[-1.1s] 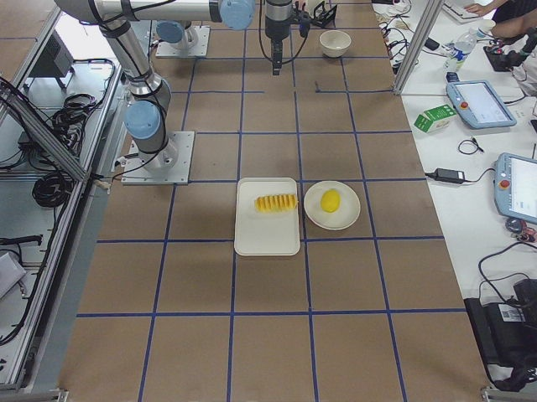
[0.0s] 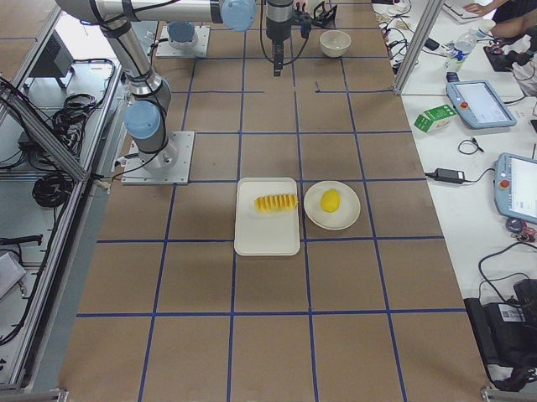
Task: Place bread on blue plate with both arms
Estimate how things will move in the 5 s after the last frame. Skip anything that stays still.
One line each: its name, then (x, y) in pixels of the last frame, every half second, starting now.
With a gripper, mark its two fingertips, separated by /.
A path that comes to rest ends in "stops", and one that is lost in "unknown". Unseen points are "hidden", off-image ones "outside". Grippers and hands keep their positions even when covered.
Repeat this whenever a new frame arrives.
ridged yellow bread: (276, 203) (276, 203) (276, 203) (276, 203) (276, 203) (276, 203) (276, 203) (277, 200) (278, 198) (280, 187) (284, 168)
left gripper: (277, 76)/(277, 71) (281, 99)/(281, 93) (280, 132)/(280, 126) (280, 165)/(280, 159) (282, 194)/(282, 186) (279, 204)/(280, 195) (276, 213)/(277, 203) (277, 209)/(278, 200) (278, 204)/(279, 196) (280, 192)/(281, 185) (284, 172)/(285, 166)

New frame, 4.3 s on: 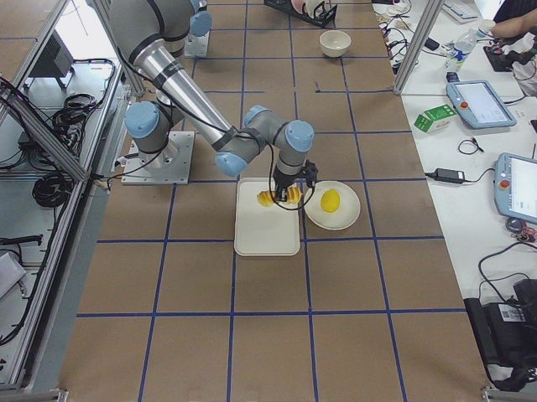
ridged yellow bread: (279, 197) (283, 177) (287, 157) (290, 136) (290, 111) (291, 86) (292, 79) (292, 77) (292, 79) (292, 81) (291, 84)
blue plate: (284, 2) hidden hidden hidden hidden (295, 86) stops
left gripper: (279, 201)/(279, 194) (282, 182)/(283, 175) (286, 162)/(287, 155) (289, 141)/(290, 135) (289, 116)/(290, 110) (289, 91)/(290, 85) (290, 83)/(291, 78) (291, 81)/(292, 76) (291, 83)/(292, 78) (293, 82)/(294, 76) (297, 79)/(297, 73)
right gripper: outside outside outside (294, 50)/(294, 47) (294, 60)/(294, 57) (294, 71)/(294, 68) (291, 63)/(291, 60) (286, 51)/(286, 47) (281, 40)/(281, 36) outside outside

